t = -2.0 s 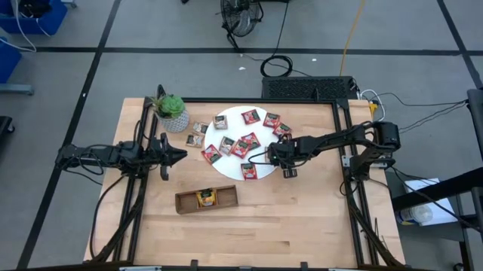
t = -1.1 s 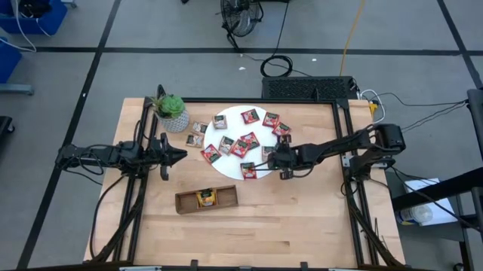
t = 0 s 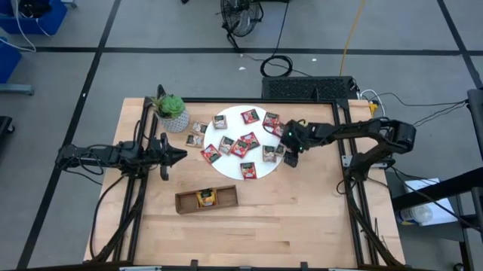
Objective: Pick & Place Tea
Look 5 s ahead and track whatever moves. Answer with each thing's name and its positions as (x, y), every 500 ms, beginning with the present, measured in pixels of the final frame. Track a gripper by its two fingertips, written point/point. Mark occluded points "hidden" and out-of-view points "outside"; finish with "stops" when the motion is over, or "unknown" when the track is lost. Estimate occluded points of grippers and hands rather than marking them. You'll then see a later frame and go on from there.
grey tea bag: (281, 149) (281, 150) (281, 151) (270, 164) (257, 174) (242, 161) (238, 156) (235, 153) (235, 153) (235, 153) (230, 151)
robot's left gripper: (188, 152)/(188, 154) (188, 152)/(188, 154) (188, 152)/(188, 154) (188, 152)/(188, 154) (187, 150)/(187, 152) (184, 143)/(184, 145) (203, 146)/(203, 152) (227, 145)/(231, 155) (234, 149)/(238, 158) (237, 150)/(239, 155) (231, 144)/(231, 144)
robot's right gripper: (283, 156)/(286, 147) (289, 159)/(292, 154) (286, 157)/(286, 157) (267, 175)/(267, 175) (255, 175)/(255, 175) (240, 160)/(240, 160) (235, 152)/(235, 152) (235, 153)/(235, 153) (235, 153)/(235, 153) (235, 153)/(235, 153) (234, 157)/(236, 152)

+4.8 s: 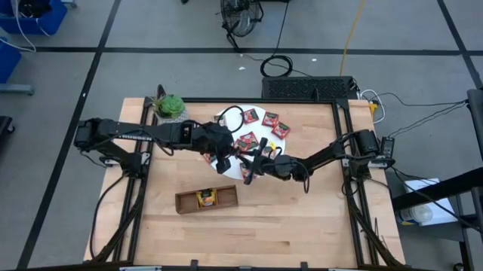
grey tea bag: (235, 153) (223, 149) hidden (226, 191) (226, 190) (226, 188) hidden hidden hidden hidden hidden
robot's left gripper: (238, 149)/(238, 149) (219, 153)/(219, 153) (221, 188)/(221, 188) (227, 192)/(227, 192) (227, 186)/(227, 186) (227, 183)/(226, 187) (227, 175)/(226, 179) (226, 197)/(226, 197) (226, 197)/(226, 197) (226, 196)/(226, 196) (222, 188)/(222, 188)
robot's right gripper: (234, 154)/(235, 152) (237, 160)/(240, 152) (248, 156)/(251, 148) (249, 157)/(251, 149) (249, 157)/(252, 149) (249, 157)/(252, 149) (251, 159)/(254, 151) (254, 162)/(257, 154) (254, 167)/(256, 158) stops

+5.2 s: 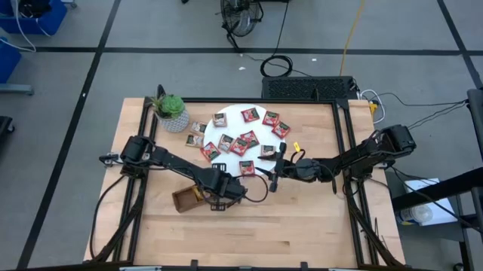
grey tea bag: (268, 152) (268, 152) (268, 152) (268, 152) (267, 151) (266, 150) (265, 149) (265, 148) (266, 148) hidden (250, 148)
robot's left gripper: (221, 187)/(221, 187) (218, 200)/(218, 200) (220, 199)/(220, 199) (231, 188)/(230, 188) (224, 161)/(224, 163) (222, 150)/(222, 158) (221, 151)/(221, 159) (221, 151)/(221, 160) (221, 151)/(221, 160) (221, 151)/(221, 160) (230, 149)/(231, 156)
robot's right gripper: (254, 167)/(256, 158) (254, 167)/(256, 158) (254, 167)/(256, 158) (256, 166)/(259, 158) (266, 167)/(268, 158) (267, 166)/(268, 156) (265, 162)/(267, 154) (267, 155)/(269, 147) (267, 157)/(268, 152) (267, 152)/(267, 152) (248, 156)/(248, 155)

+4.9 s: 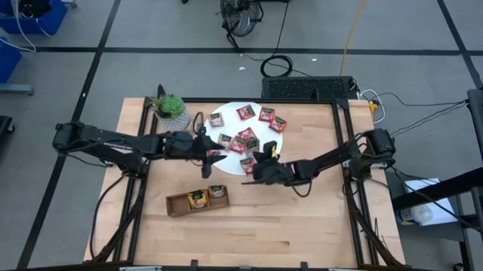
grey tea bag: (252, 146) (243, 157) (242, 157) (242, 158) (234, 152) hidden hidden hidden (217, 194) stops
robot's left gripper: (227, 147)/(229, 156) (233, 140)/(236, 146) (241, 150)/(244, 156) (242, 155)/(242, 156) (237, 149)/(237, 149) (221, 167)/(221, 167) (213, 191)/(213, 191) (216, 193)/(216, 193) (218, 192)/(218, 192) (220, 190)/(220, 194) (213, 169)/(214, 177)
robot's right gripper: (251, 153)/(251, 153) (244, 161)/(244, 161) (243, 161)/(243, 161) (243, 161)/(243, 161) (243, 162)/(243, 161) (254, 153)/(257, 148) (262, 152)/(266, 148) (261, 156)/(265, 151) stops

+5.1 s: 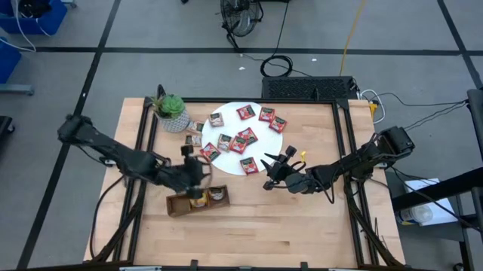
robot's left gripper: (211, 164)/(212, 173) (197, 132)/(201, 139) (194, 134)/(199, 138) (197, 135)/(202, 138) (218, 144)/(218, 145) (213, 132)/(213, 132) (204, 132)/(204, 132) (203, 141)/(203, 141) (198, 129)/(198, 129) (202, 131)/(202, 131) (199, 141)/(199, 141)
robot's right gripper: (260, 159)/(263, 154) (265, 147)/(268, 143) (260, 146)/(263, 141) stops

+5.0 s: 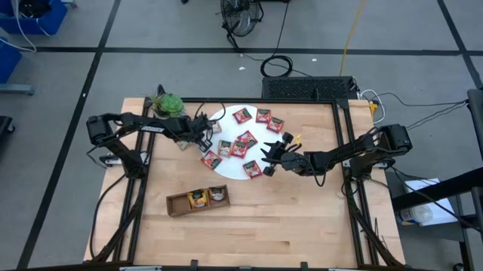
grey tea bag: (185, 143) (185, 143) (185, 143) (184, 144) (180, 146) (180, 147) (183, 150) (186, 152) (188, 150) (198, 143) (215, 133)
robot's left gripper: (199, 141)/(199, 141) (196, 130)/(196, 130) (201, 128)/(201, 128) (199, 140)/(199, 140) (196, 150)/(196, 150) (178, 150)/(184, 154) (180, 154)/(189, 158) (182, 154)/(192, 158) (181, 155)/(184, 156) (194, 144)/(194, 144) (215, 131)/(215, 131)
robot's right gripper: (260, 147)/(262, 143) (260, 147)/(262, 143) (259, 148)/(262, 143) (260, 148)/(262, 143) (259, 148)/(262, 143) (260, 148)/(262, 144) (259, 150)/(261, 146) (258, 150)/(261, 146) (258, 150)/(261, 146) (257, 150)/(260, 146) (240, 146)/(241, 142)

